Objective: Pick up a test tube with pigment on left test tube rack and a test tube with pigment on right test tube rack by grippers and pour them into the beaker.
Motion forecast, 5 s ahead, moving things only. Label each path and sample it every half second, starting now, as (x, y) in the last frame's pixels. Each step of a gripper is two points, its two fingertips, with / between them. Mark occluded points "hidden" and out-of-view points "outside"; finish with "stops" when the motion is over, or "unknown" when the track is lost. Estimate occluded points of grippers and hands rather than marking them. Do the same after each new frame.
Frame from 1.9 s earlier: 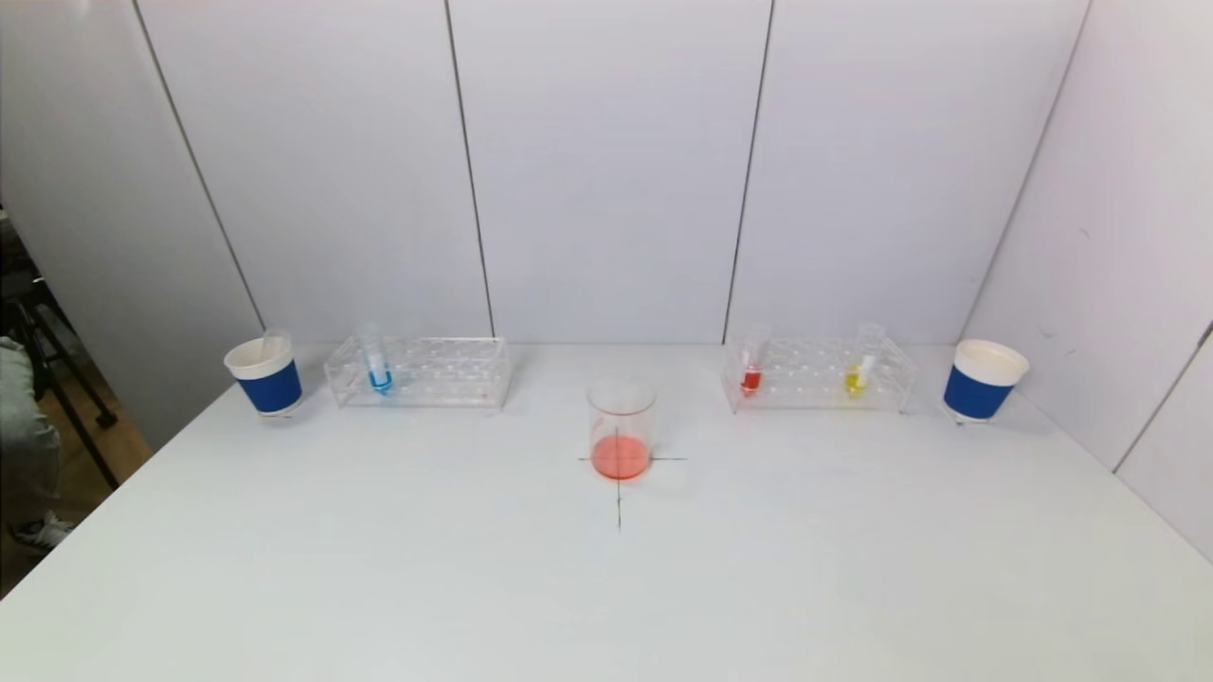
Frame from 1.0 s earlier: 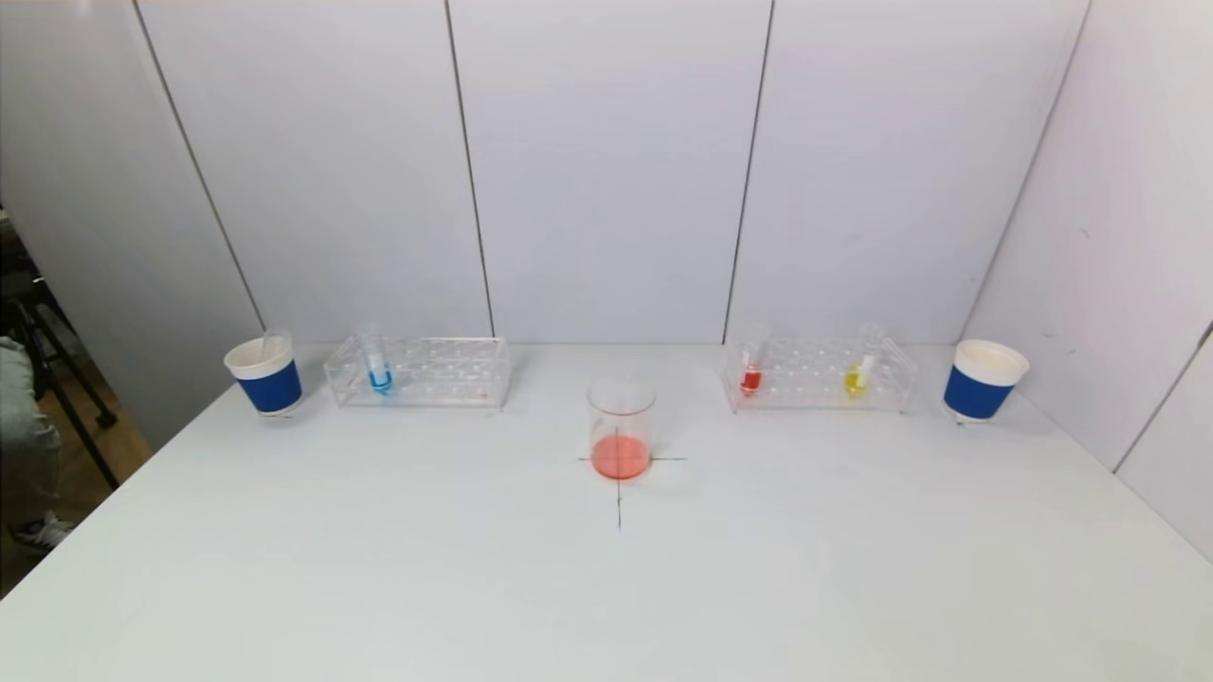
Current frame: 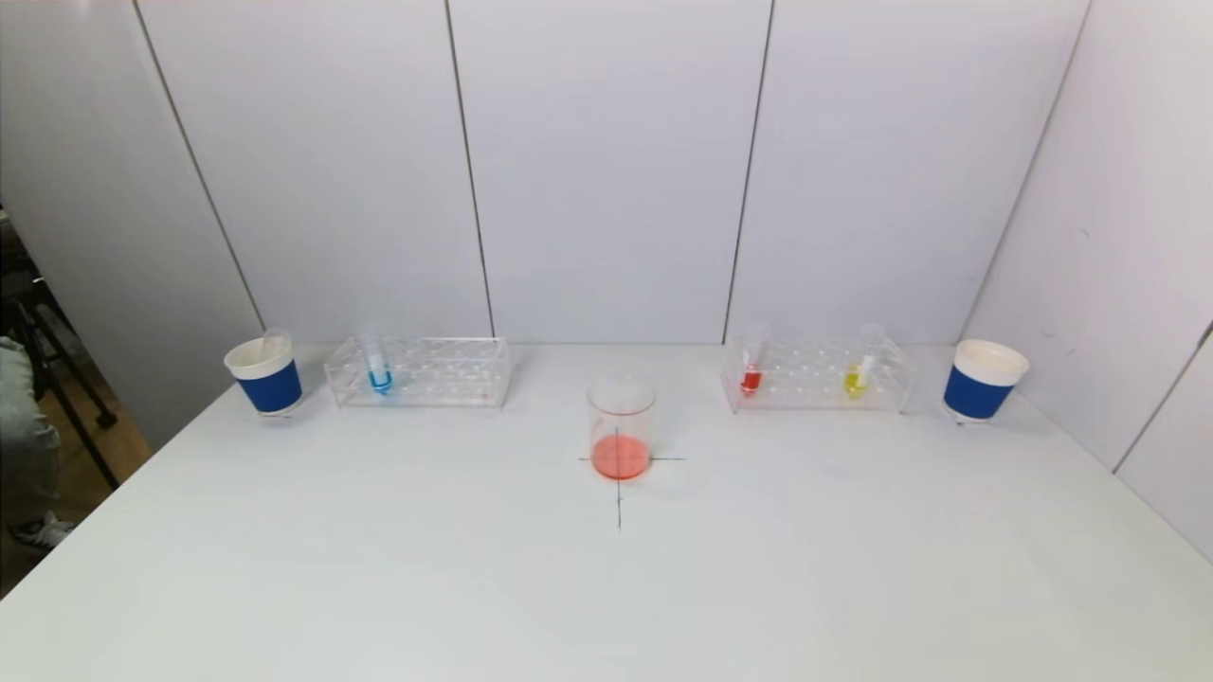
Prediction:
robot's right gripper: outside (1079, 300)/(1209, 304) (948, 301)/(1048, 305) (892, 317)/(977, 323) (874, 325)/(953, 331) (859, 329)/(934, 334) (848, 332)/(921, 337) (845, 331)/(917, 336) (842, 326)/(913, 331) stops

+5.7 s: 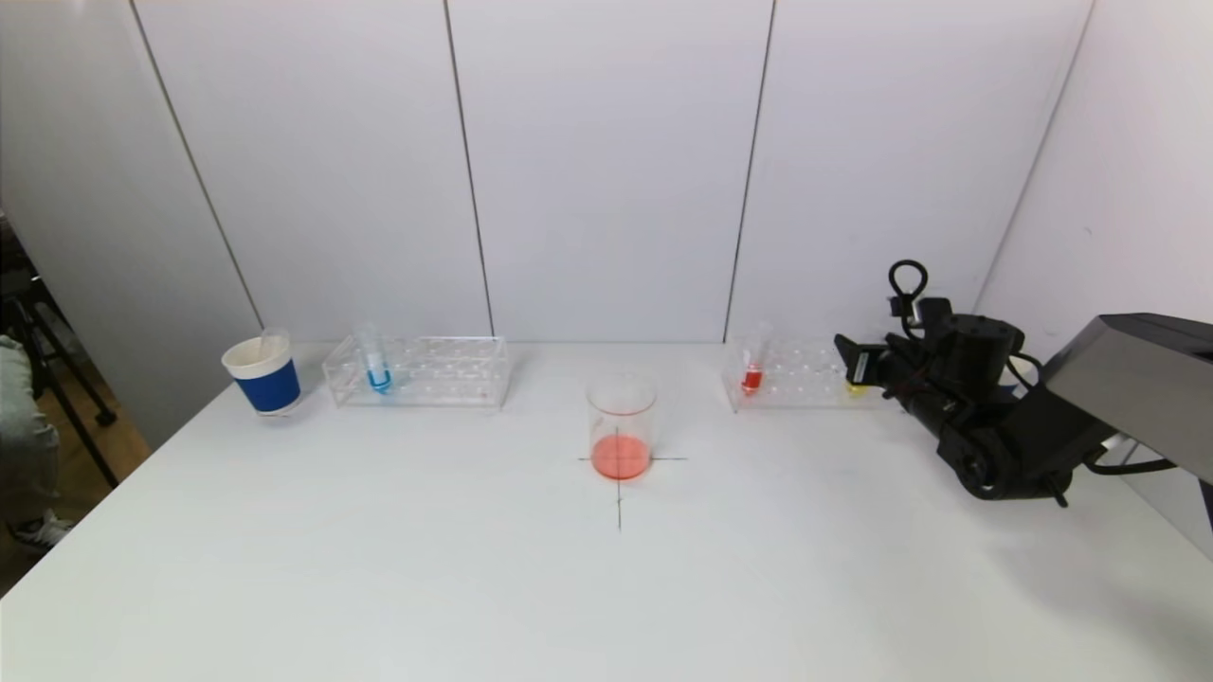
test tube with yellow pigment: (862, 364) (867, 356) (871, 348) (876, 337) (887, 274) (899, 212) (853, 182) (780, 199) (702, 222) (671, 249) (659, 279)
robot's right gripper: (846, 330)/(894, 333) (861, 331)/(879, 332) (862, 329)/(880, 330) (875, 306)/(894, 306) (900, 243)/(922, 243) (910, 158)/(933, 158) (840, 141)/(862, 138) (761, 160)/(780, 151) (676, 206)/(691, 192) (628, 244)/(640, 227) (627, 281)/(635, 261)

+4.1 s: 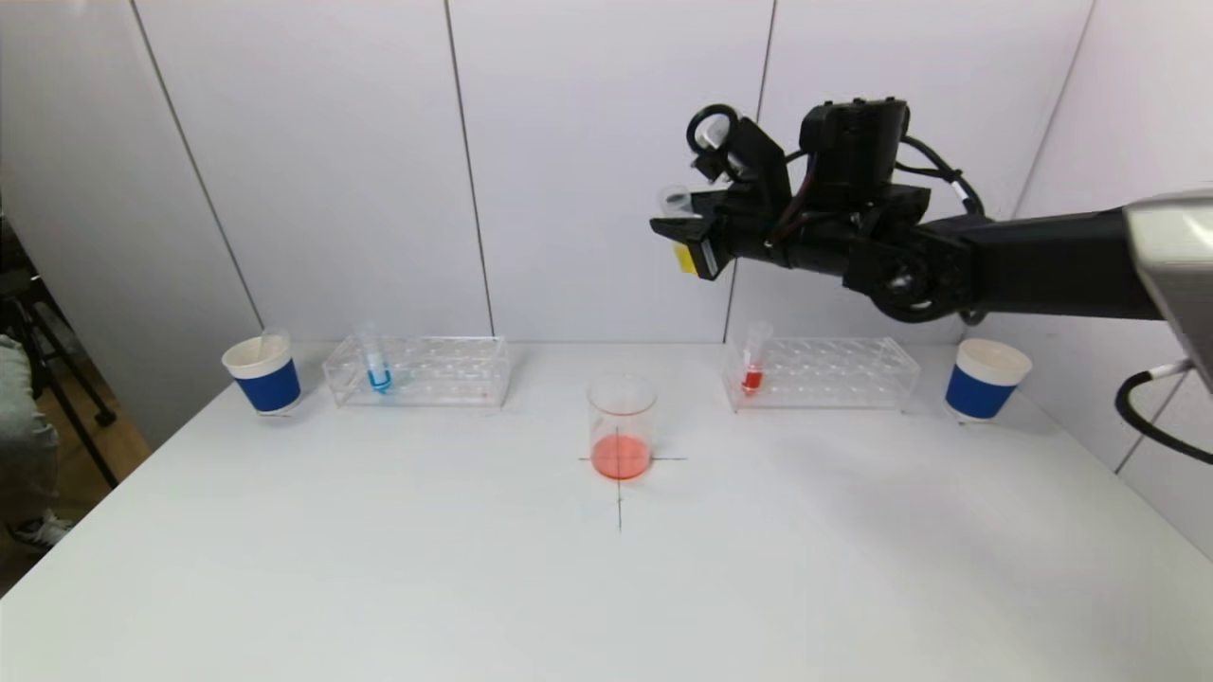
test tube with yellow pigment: (680, 227) (668, 257) (656, 287) (648, 315) (640, 330) (636, 336) (637, 333) (640, 329) (644, 323) stops
robot's right gripper: (661, 208)/(676, 193) (625, 252)/(636, 234) (627, 290)/(635, 269) (630, 308)/(636, 287) (623, 323)/(629, 302) (617, 330)/(622, 310) (616, 332)/(619, 312) (619, 327)/(622, 307) (626, 323)/(628, 304) stops

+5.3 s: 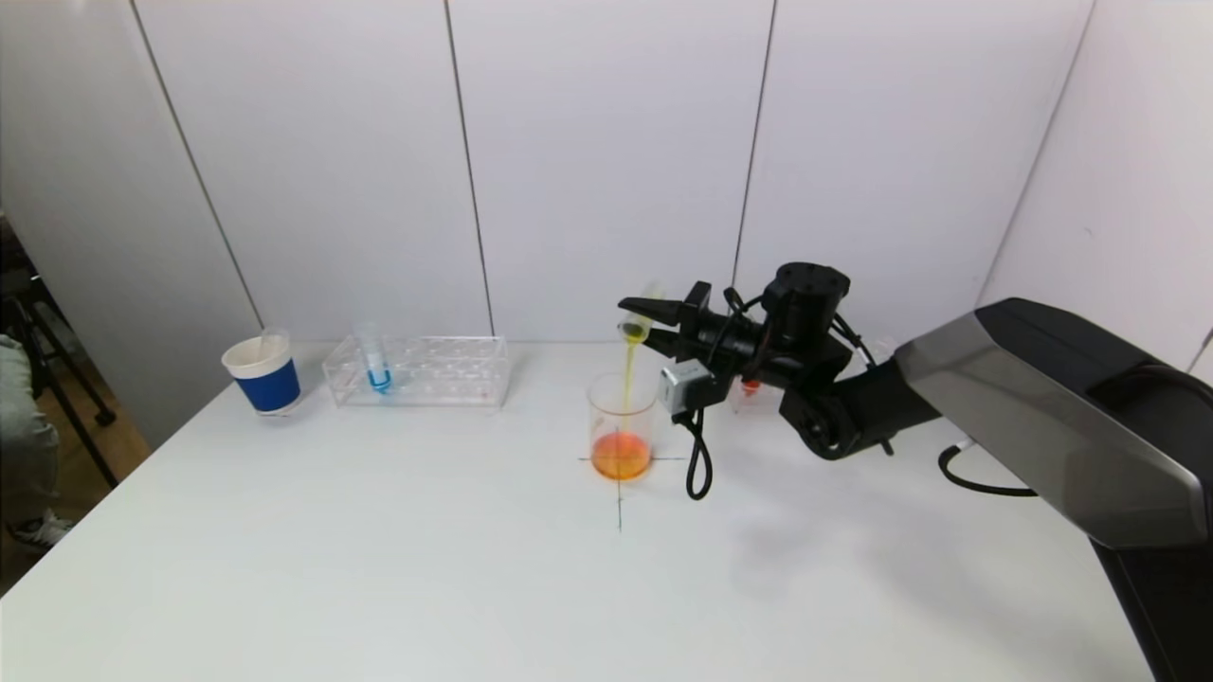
test tube with yellow pigment: (641, 314) (641, 308) (641, 301) (643, 299) (643, 300) (662, 262) (708, 219) (795, 190) (927, 192) (1022, 227) (1038, 265)
robot's right gripper: (623, 314)/(625, 296) (623, 309)/(623, 292) (623, 301)/(623, 284) (624, 299)/(623, 283) (622, 302)/(623, 285) (643, 256)/(652, 235) (684, 223)/(698, 204) (759, 151)/(782, 138) (911, 135)/(938, 131) (1029, 184)/(1057, 185) (1029, 228)/(1055, 230)

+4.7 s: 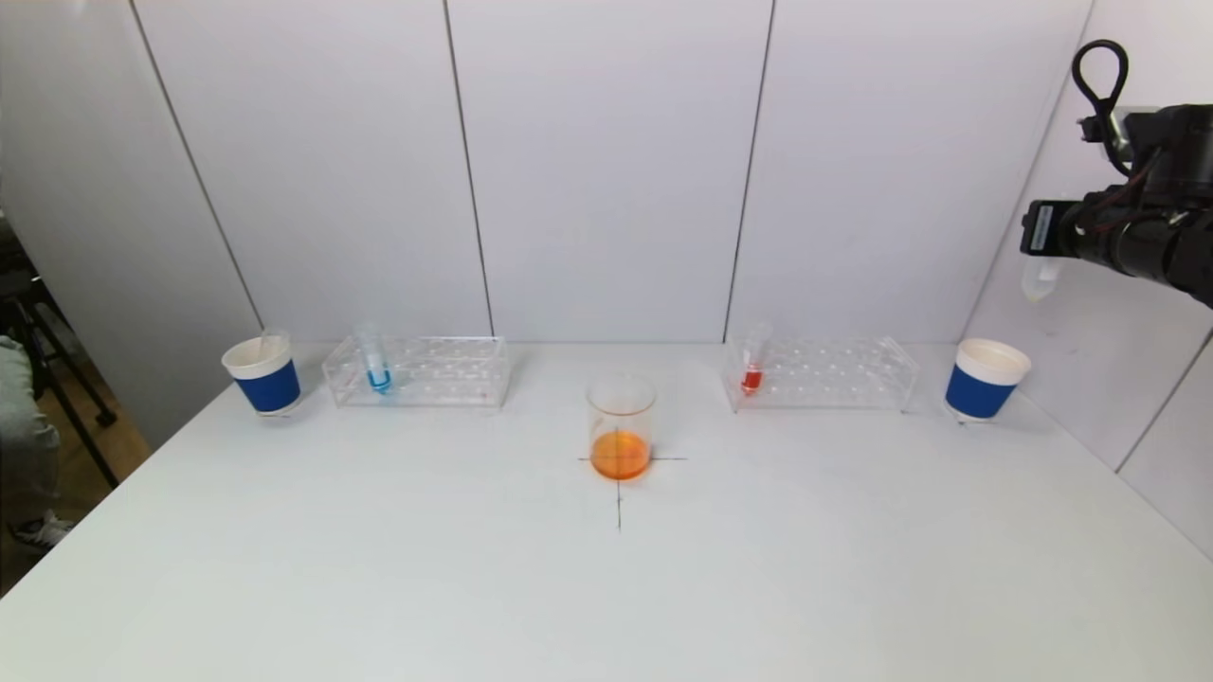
test tube with yellow pigment: (1046, 246) (1030, 280) (1016, 301) (1008, 315) (1000, 330) (995, 344) (992, 355) (993, 357) (992, 359) (983, 363) (975, 366)
robot's right gripper: (1038, 208)/(1066, 209) (1021, 244)/(1046, 246) (1008, 267)/(1032, 269) (998, 280)/(1021, 282) (990, 298)/(1012, 300) (986, 312)/(1008, 314) (990, 322)/(1012, 325) (992, 322)/(1014, 325) (984, 322)/(1024, 326) (967, 314)/(1052, 324) (969, 301)/(1069, 307)

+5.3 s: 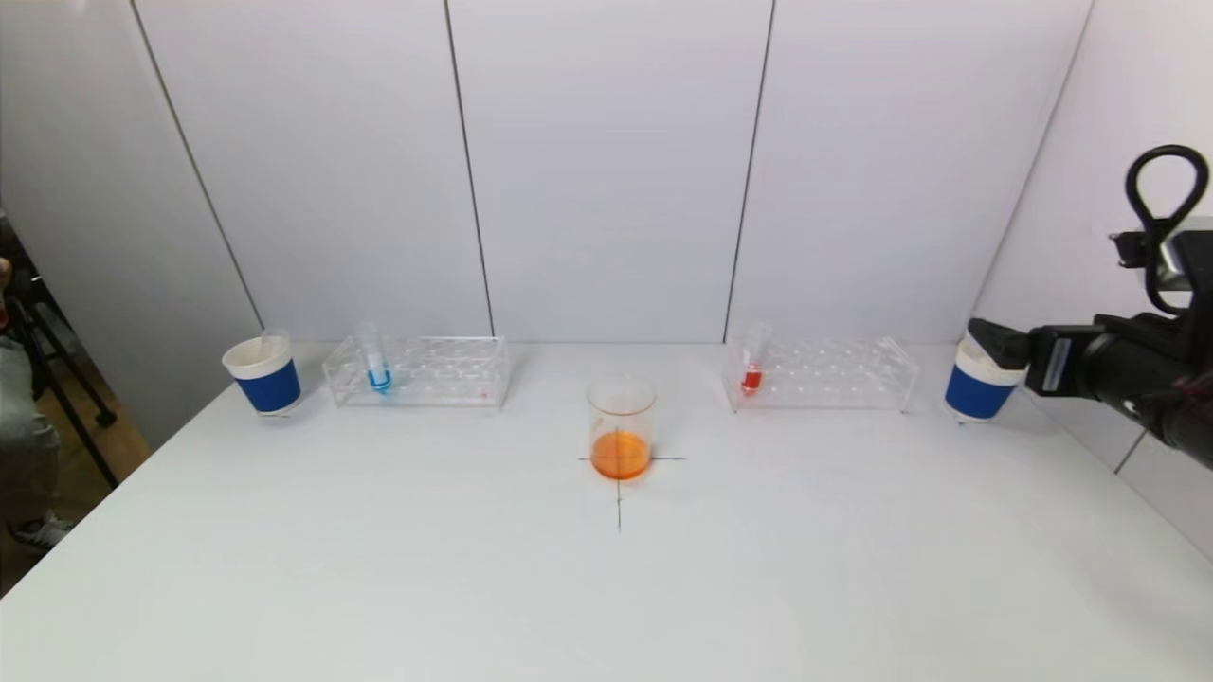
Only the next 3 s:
robot's right gripper: (984, 311)/(1100, 314) (1115, 391)/outside outside outside outside outside outside

